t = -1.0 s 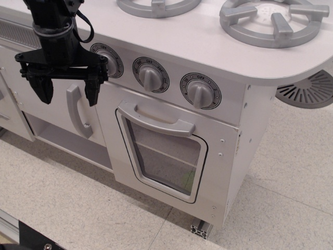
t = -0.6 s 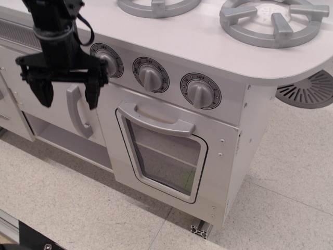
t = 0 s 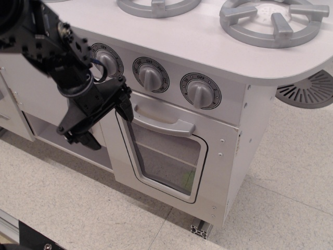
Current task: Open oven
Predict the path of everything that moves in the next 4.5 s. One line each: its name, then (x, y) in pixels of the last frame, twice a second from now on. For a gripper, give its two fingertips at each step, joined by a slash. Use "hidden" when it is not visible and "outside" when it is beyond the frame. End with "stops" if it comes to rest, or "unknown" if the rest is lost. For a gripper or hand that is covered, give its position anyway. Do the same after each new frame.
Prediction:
white oven door with window and gray handle: (165, 157) (165, 157) (165, 157) (161, 166) (157, 176) (156, 181) (155, 186) (162, 201) (174, 226) (186, 232)
black robot gripper: (98, 148)/(130, 121) (111, 142)/(136, 112) (124, 141)/(145, 110) (101, 156)/(131, 130) (79, 171)/(117, 150) (75, 142)/(114, 132) (71, 114)/(111, 114) (71, 147)/(112, 141) (95, 190)/(138, 182) (117, 215)/(162, 197)

